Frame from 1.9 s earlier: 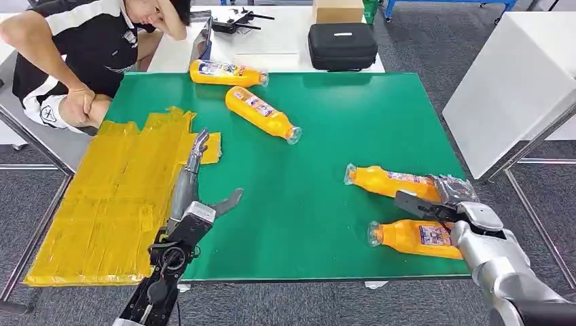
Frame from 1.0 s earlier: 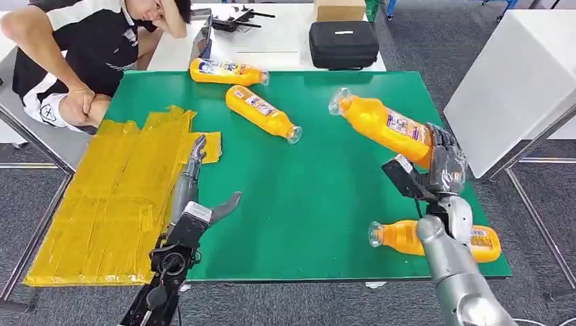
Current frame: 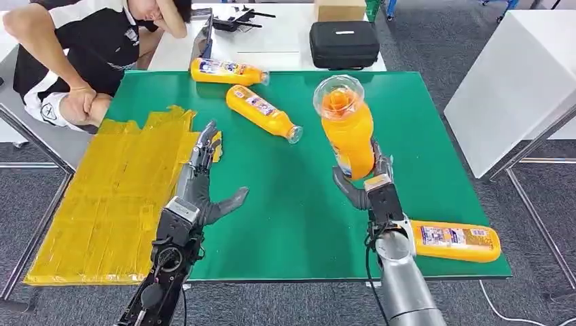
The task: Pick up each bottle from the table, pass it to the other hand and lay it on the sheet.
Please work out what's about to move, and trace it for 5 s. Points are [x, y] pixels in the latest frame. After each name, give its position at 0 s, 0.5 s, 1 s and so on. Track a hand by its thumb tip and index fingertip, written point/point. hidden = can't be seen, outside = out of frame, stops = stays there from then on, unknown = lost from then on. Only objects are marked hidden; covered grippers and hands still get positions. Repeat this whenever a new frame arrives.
orange detergent bottle: [347, 131] [304, 144] [260, 157] [229, 165] [216, 167] [211, 165] [195, 158] [181, 155] [185, 165] [184, 177] [189, 176]
left robot hand: [247, 188]/[214, 122] [249, 189]/[217, 121] [251, 190]/[220, 120] [251, 190]/[223, 122] [248, 189]/[226, 127] [243, 186]/[222, 140] [227, 175]/[205, 139] [205, 170]/[188, 136] [196, 181]/[197, 143] [193, 192]/[200, 156] [193, 195]/[196, 156]
right robot hand: [336, 168]/[369, 138] [305, 180]/[326, 143] [273, 191]/[283, 148] [251, 201]/[253, 153] [240, 209]/[241, 159] [239, 209]/[247, 154] [253, 203]/[272, 140] [281, 198]/[311, 134] [305, 201]/[343, 142] [311, 203]/[350, 144] [313, 205]/[350, 146]

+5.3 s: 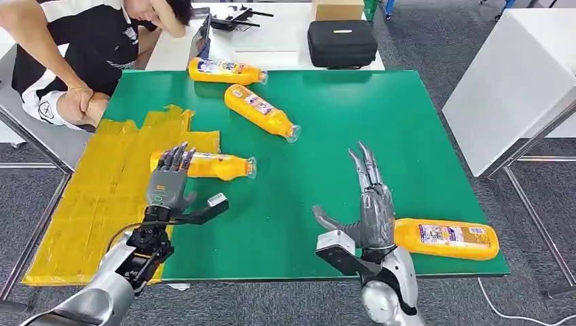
orange detergent bottle: [201, 165] [202, 163] [200, 172] [200, 176] [200, 175] [200, 175] [200, 175] [200, 175] [195, 174] [191, 174] [180, 142]
orange detergent bottle: [436, 240] [436, 240] [436, 240] [436, 240] [436, 240] [436, 240] [443, 240] [447, 243] [436, 236] [425, 229] [424, 190]
left robot hand: [195, 193]/[194, 148] [198, 178]/[187, 131] [217, 186]/[198, 131] [251, 209]/[235, 143] [290, 238]/[287, 164] [308, 242]/[308, 170] [311, 240]/[310, 168] [318, 240]/[320, 168] stops
right robot hand: [314, 207]/[349, 149] [322, 213]/[340, 158] [344, 225]/[352, 169] [372, 235]/[375, 180] [396, 240]/[400, 187] [420, 247]/[433, 205] [443, 251]/[454, 218] [455, 258]/[467, 224] [449, 255]/[461, 224] [443, 253]/[455, 224] [415, 218]/[447, 194]
human hand on the left: [91, 94]/[85, 113] [92, 94]/[85, 113] [92, 94]/[86, 113] [92, 94]/[86, 113] [90, 95]/[87, 114] [80, 101]/[77, 119] [82, 99]/[81, 118] [84, 97]/[82, 117] [92, 99]/[90, 114] [101, 101]/[99, 112] [125, 100]/[123, 116]
human hand on the right: [150, 14]/[148, 1] [150, 13]/[148, 1] [149, 11]/[146, 0] [146, 8]/[141, 0] [143, 5]/[136, 0] outside outside outside outside outside outside

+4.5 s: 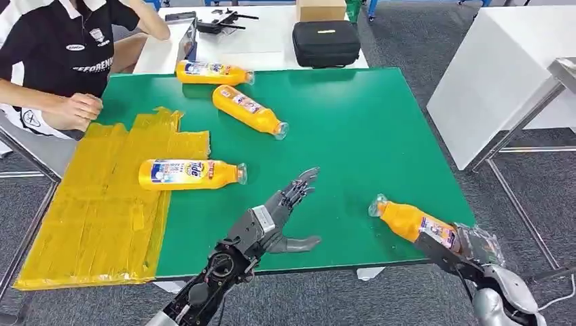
orange detergent bottle: [191, 174] [180, 142] [172, 107] [176, 76] stops
orange detergent bottle: [425, 229] [424, 190] [409, 158] [352, 160] [320, 168] [288, 176] [289, 173] [289, 173] [288, 172] [256, 150] [234, 154]
left robot hand: [320, 240]/[319, 168] [320, 238]/[318, 167] [320, 234]/[315, 164] [316, 222]/[308, 156] [312, 214]/[300, 160] [308, 206]/[292, 164] [308, 204]/[294, 169] [308, 203]/[294, 168] [307, 202]/[293, 167] [277, 167]/[258, 138] [249, 171]/[241, 138]
right robot hand: [443, 253]/[455, 224] [415, 218]/[447, 194] [381, 189]/[426, 168] [333, 195]/[370, 167] [309, 208]/[341, 171] [284, 222]/[311, 176] [283, 221]/[311, 176] [283, 221]/[311, 176] [281, 221]/[311, 176] [291, 210]/[320, 143] [297, 212]/[328, 145]
human hand on the left: [101, 101]/[99, 112] [125, 100]/[123, 116] [141, 90]/[140, 109] [128, 68]/[129, 85] [114, 83]/[112, 103] [101, 97]/[95, 122] [101, 98]/[95, 123] [95, 103]/[90, 124] [101, 98]/[95, 122] stops

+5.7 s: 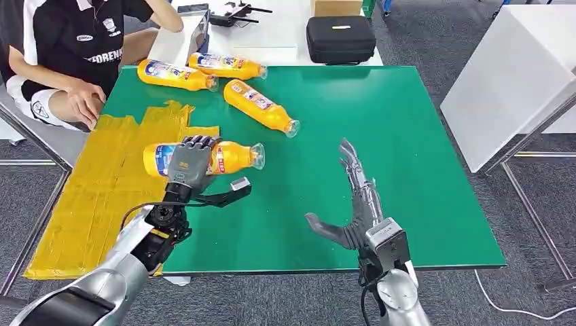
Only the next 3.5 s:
orange detergent bottle: [202, 159] [184, 165] [167, 168] [176, 161] [182, 158] [182, 160] [184, 147] [186, 111]
left robot hand: [209, 176]/[218, 139] [194, 181]/[200, 144] [181, 185]/[181, 144] [188, 182]/[181, 134] [206, 188]/[196, 134] [229, 201]/[217, 137] [246, 209]/[234, 141] [256, 210]/[242, 146]
right robot hand: [307, 214]/[340, 147] [306, 214]/[340, 146] [304, 215]/[337, 147] [310, 208]/[342, 144] [320, 206]/[357, 146] [326, 211]/[373, 151] [329, 215]/[380, 155] [327, 216]/[375, 157]
human hand on the left: [104, 96]/[98, 118] [105, 96]/[99, 117] [105, 96]/[99, 117] [106, 96]/[100, 117] [122, 107]/[115, 129] [149, 125]/[140, 150] [164, 117]/[158, 135] [161, 68]/[167, 69]

